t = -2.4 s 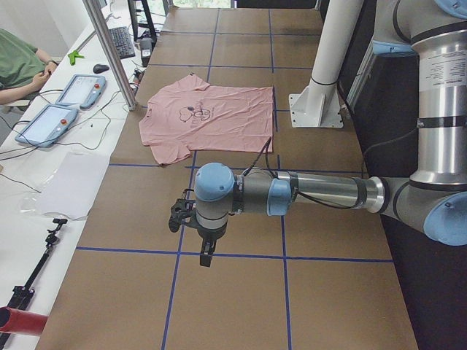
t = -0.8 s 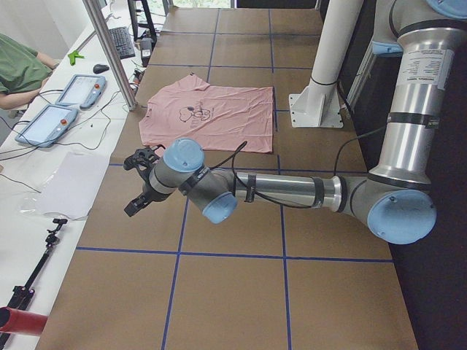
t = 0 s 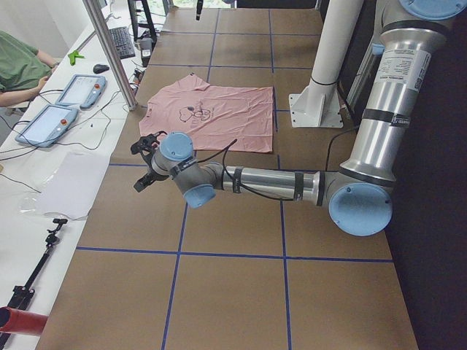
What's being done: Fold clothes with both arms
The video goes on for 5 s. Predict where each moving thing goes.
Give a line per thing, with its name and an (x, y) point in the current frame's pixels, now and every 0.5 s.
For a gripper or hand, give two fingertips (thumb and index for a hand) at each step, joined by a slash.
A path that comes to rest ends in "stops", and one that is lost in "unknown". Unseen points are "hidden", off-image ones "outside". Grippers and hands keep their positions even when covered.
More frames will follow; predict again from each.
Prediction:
robot's right gripper: (199, 21)/(199, 16) (187, 47)/(190, 42) (187, 66)/(190, 60) (189, 74)/(191, 68) (189, 76)/(191, 71) (189, 77)/(191, 73) (190, 75)/(190, 75) (185, 78)/(186, 78) (185, 86)/(185, 85) (185, 88)/(185, 88) (180, 90)/(184, 85)

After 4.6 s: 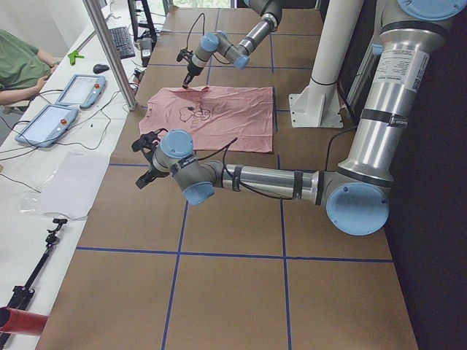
hand on the left: (47, 76)/(50, 77) (47, 76)/(50, 77) (47, 76)/(50, 77) (47, 76)/(50, 77) (47, 76)/(50, 77) (47, 76)/(50, 77) (38, 75)/(43, 77) (25, 73)/(34, 77) (17, 71)/(28, 76) (22, 69)/(31, 74) (22, 69)/(31, 73)
hand on the right: (51, 69)/(54, 72) (51, 69)/(54, 72) (51, 69)/(54, 72) (51, 69)/(54, 72) (50, 70)/(53, 73) (49, 71)/(52, 74) (39, 74)/(42, 79) (26, 79)/(28, 86) (16, 83)/(20, 92) (18, 90)/(24, 98) (18, 90)/(25, 97)
robot's left gripper: (143, 184)/(162, 170) (146, 183)/(164, 169) (155, 175)/(168, 159) (162, 163)/(169, 150) (165, 164)/(168, 155) (163, 166)/(166, 158) (161, 167)/(163, 162) (161, 159)/(161, 159) (164, 136)/(164, 136) (174, 122)/(175, 122) (175, 124)/(177, 118)
robot's right gripper: (184, 88)/(185, 88) (180, 89)/(183, 83) (175, 70)/(178, 61) (180, 37)/(180, 31) (183, 33)/(182, 27) (183, 33)/(183, 27) (183, 33)/(183, 27) (184, 33)/(183, 27) (184, 34)/(183, 28) (184, 35)/(184, 29) (187, 40)/(187, 34)

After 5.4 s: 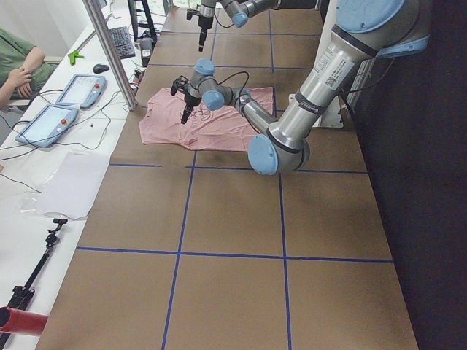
robot's left gripper: (184, 124)/(189, 112) (216, 128)/(220, 113) (256, 140)/(256, 126) (271, 151)/(269, 141) (271, 151)/(270, 144) (271, 154)/(270, 148) (271, 152)/(270, 147) (270, 147)/(270, 147) (270, 144)/(270, 144) stops
robot's right gripper: (202, 53)/(203, 47) (240, 70)/(243, 63) (262, 77)/(264, 71) (265, 79)/(267, 72) (265, 79)/(267, 72) (265, 79)/(267, 72) (265, 79)/(267, 72) (267, 82)/(270, 76) (271, 89)/(273, 84) (270, 91)/(272, 86) (269, 90)/(269, 88)

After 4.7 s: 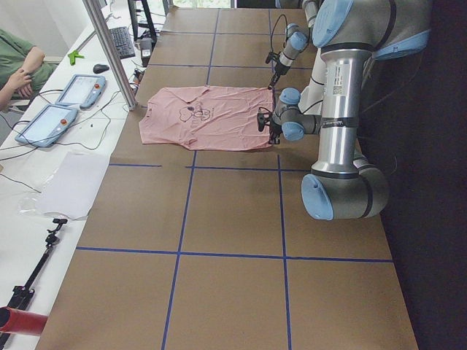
pink printed T-shirt: (208, 118) (209, 117) (210, 116) (215, 114) (224, 113) (221, 114) (216, 116) (215, 118) (213, 118) stops
robot's left gripper: (270, 143)/(270, 143) (270, 142)/(270, 142) (270, 139)/(270, 139) (279, 116)/(279, 116) (280, 89)/(280, 89) (241, 101)/(241, 101) (208, 118)/(209, 118) (195, 129)/(195, 129) (189, 137)/(189, 137) (185, 141)/(186, 141) (190, 140)/(195, 130)
robot's right gripper: (269, 90)/(270, 88) (269, 89)/(269, 89) (269, 85)/(269, 85) (274, 60)/(274, 60) (278, 41)/(278, 41) (257, 43)/(257, 43) (224, 58)/(224, 58) (203, 67)/(203, 67) (196, 77)/(197, 77) (196, 80)/(196, 78) (194, 77)/(196, 70)

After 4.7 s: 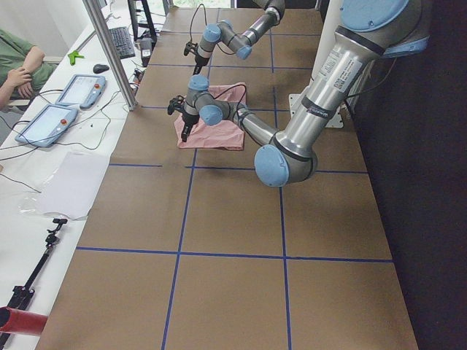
pink printed T-shirt: (212, 117) (212, 117) (212, 117) (212, 117) (212, 117) (211, 117) (206, 121) (196, 127) (186, 133) stops
robot's left gripper: (185, 142)/(188, 136) (199, 142)/(205, 129) (227, 147)/(228, 136) (236, 148)/(236, 140) (238, 148)/(238, 142) (238, 145)/(238, 145) (214, 151)/(214, 151) (169, 157)/(169, 157) (148, 166)/(148, 166) (148, 168)/(155, 160) (150, 166)/(160, 154)
robot's right gripper: (194, 80)/(196, 76) (196, 73)/(197, 65) (197, 72)/(198, 63) (197, 71)/(198, 62) (197, 71)/(198, 62) (197, 71)/(198, 62) (197, 71)/(198, 62) (197, 71)/(198, 62) (197, 72)/(198, 63) (190, 80)/(194, 73) (186, 96)/(189, 91)

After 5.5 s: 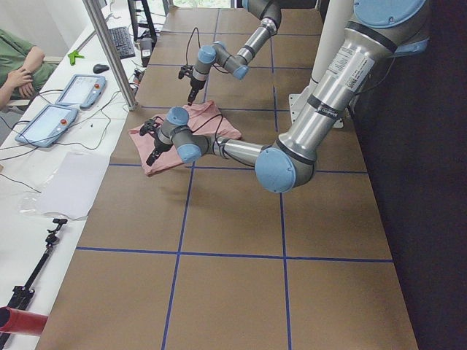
pink printed T-shirt: (183, 135) (183, 135) (183, 135) (183, 135) (186, 133) (192, 127) (204, 116) (209, 112) stops
robot's right gripper: (190, 106)/(193, 101) (193, 107)/(194, 103) (194, 107)/(195, 104) (195, 107)/(195, 106) (196, 106)/(196, 105) (205, 98)/(205, 98) (226, 92)/(226, 92) (233, 91)/(234, 88) (237, 95)/(236, 86) (241, 99)/(239, 93) (242, 98)/(241, 95)

